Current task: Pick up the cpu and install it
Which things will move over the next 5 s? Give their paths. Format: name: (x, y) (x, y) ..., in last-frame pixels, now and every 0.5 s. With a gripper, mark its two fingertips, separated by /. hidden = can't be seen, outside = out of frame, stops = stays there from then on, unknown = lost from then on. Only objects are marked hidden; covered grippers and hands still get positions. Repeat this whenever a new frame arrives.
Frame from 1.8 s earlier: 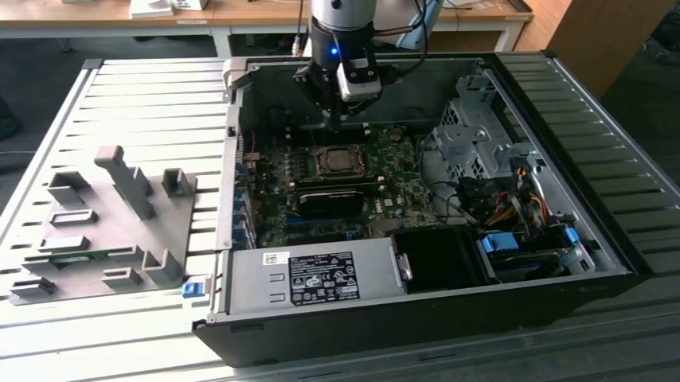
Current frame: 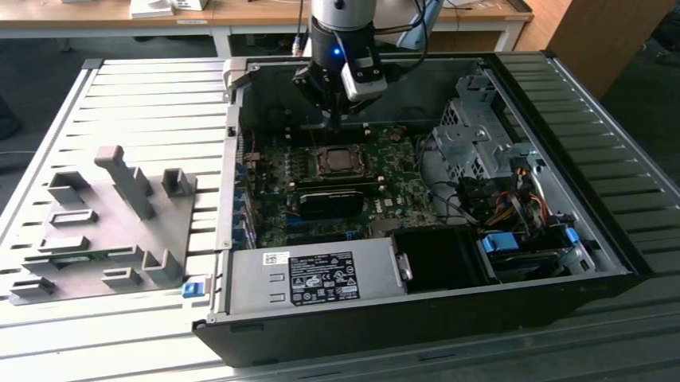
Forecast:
gripper: (337, 134)/(336, 134) (336, 134)/(336, 134) (336, 134)/(336, 134) (336, 134)/(336, 134) (335, 134)/(335, 134) (330, 135)/(329, 135) (328, 136)/(328, 136) (325, 137)/(325, 137) (319, 139)/(318, 139) (312, 140)/(312, 140) (308, 140)/(307, 140)

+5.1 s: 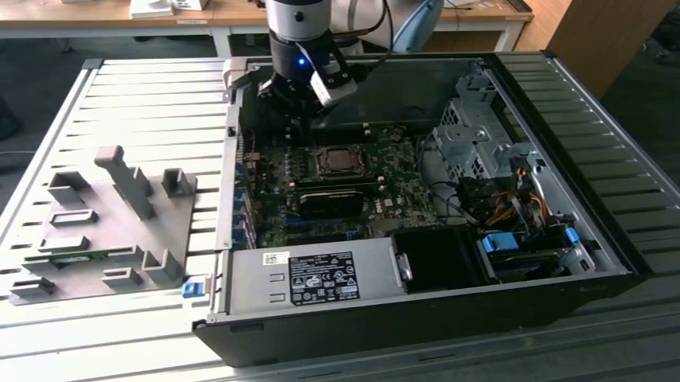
metal CPU socket lever: (312, 137) (312, 137) (313, 137) (314, 136) (315, 135) (316, 135) (320, 136) (325, 137) (330, 138) stops
gripper: (307, 140)/(307, 140) (305, 138)/(305, 138) (304, 135)/(304, 135) (304, 134)/(304, 134) (306, 133)/(306, 133) (311, 132)/(310, 132) (318, 132)/(317, 132) (319, 132)/(318, 132) (319, 130)/(318, 130) (323, 131)/(322, 131) (327, 133)/(327, 133)

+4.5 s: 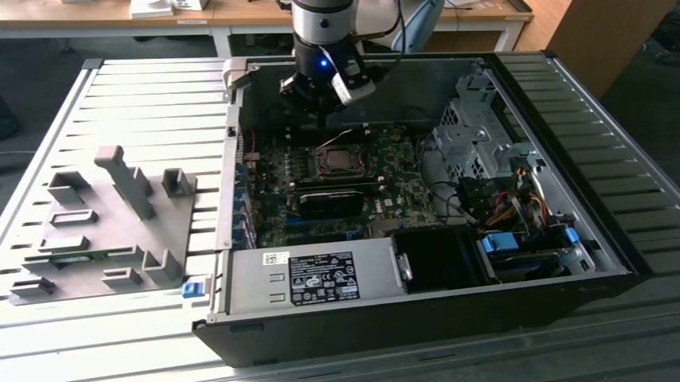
gripper: (323, 131)/(322, 131) (327, 133)/(327, 133) (330, 135)/(330, 135) (333, 137)/(332, 137) (336, 137)/(336, 137) (340, 139)/(340, 139) (344, 140)/(343, 140) (345, 141)/(345, 141) stops

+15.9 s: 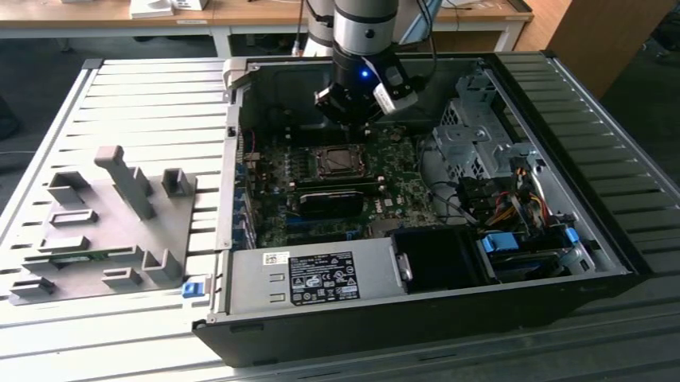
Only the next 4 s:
gripper: (353, 142)/(353, 142) (354, 148)/(354, 148) (351, 149)/(350, 150) (351, 156)/(351, 156) (352, 160)/(351, 160) (352, 163)/(352, 163) (352, 167)/(352, 167) (346, 170)/(345, 170) (341, 172)/(341, 172)

